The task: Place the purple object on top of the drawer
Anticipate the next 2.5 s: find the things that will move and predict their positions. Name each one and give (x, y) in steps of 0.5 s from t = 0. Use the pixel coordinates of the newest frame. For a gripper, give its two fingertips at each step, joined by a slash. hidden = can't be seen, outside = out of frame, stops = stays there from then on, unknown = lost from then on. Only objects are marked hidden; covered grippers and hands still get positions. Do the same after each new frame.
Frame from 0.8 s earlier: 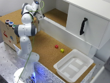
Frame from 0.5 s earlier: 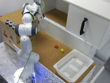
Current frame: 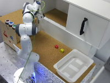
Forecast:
gripper: (31, 18)/(29, 19) (33, 16)/(29, 18) (34, 14)/(29, 17) stops

